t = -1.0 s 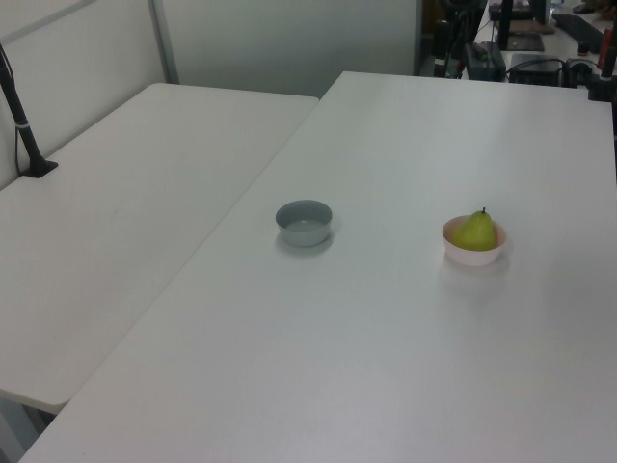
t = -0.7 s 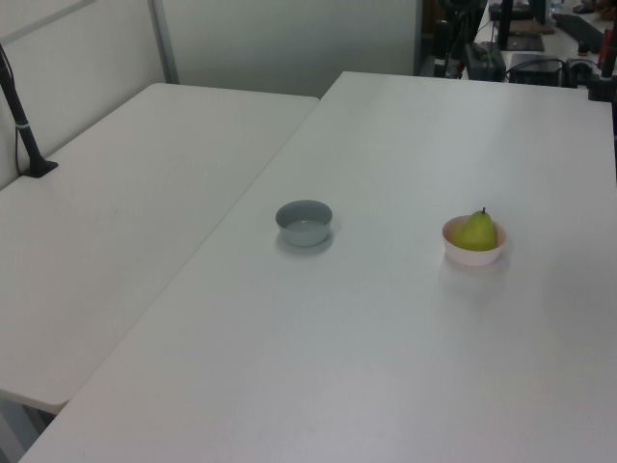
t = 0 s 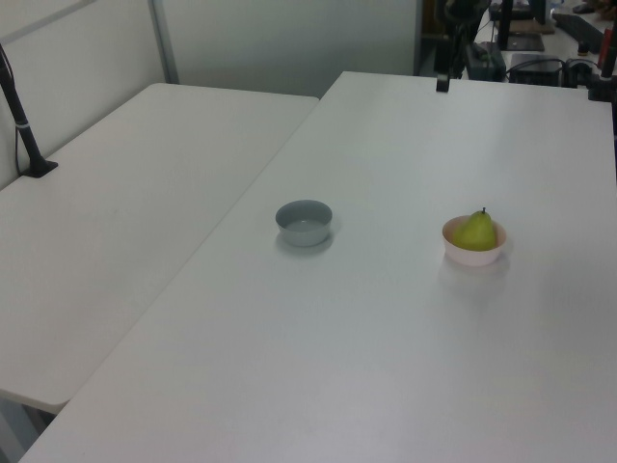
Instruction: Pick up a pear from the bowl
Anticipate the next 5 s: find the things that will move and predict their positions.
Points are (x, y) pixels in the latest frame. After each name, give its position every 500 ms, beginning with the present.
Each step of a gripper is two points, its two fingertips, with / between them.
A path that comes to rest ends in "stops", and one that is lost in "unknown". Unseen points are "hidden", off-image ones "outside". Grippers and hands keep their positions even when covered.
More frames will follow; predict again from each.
green pear: (476, 234) (476, 234) (476, 234) (476, 234) (475, 234) (475, 228) (475, 204) (480, 164) (487, 144) (488, 159) (488, 168)
gripper: (454, 71)/(442, 89) (470, 141)/(469, 163) (480, 196)/(486, 221) (475, 214)/(481, 238) (475, 222)/(480, 241) (475, 221)/(480, 240) (477, 198)/(482, 217) (483, 144)/(488, 161) (495, 128)/(495, 141) (493, 153)/(492, 166) (492, 159)/(491, 173)

